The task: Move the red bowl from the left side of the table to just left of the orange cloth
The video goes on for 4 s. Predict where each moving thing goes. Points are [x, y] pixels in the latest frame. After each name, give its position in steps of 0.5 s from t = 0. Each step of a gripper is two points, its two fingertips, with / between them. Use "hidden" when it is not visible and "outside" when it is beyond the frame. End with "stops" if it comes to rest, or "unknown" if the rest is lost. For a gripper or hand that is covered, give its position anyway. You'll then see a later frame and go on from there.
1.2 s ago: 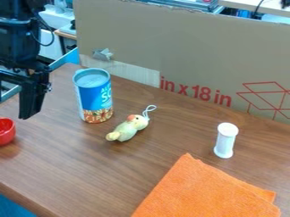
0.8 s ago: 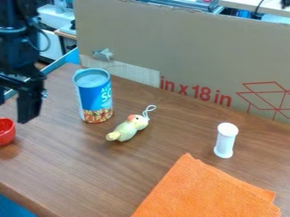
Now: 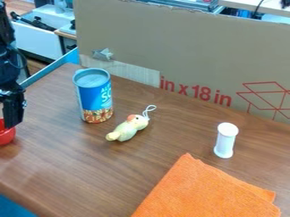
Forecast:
red bowl: [2, 131] [2, 131] [1, 132] [2, 131] [5, 127] [20, 128] [82, 148] [107, 168] [113, 172]
black robot gripper: [12, 126]/[0, 112] [15, 132]/[0, 118] [18, 137]/[0, 124] [21, 140]/[1, 129] [20, 135]/[8, 128] [32, 136]/[26, 132] [95, 159]/[89, 154] [118, 182]/[113, 176] [125, 188]/[119, 180]

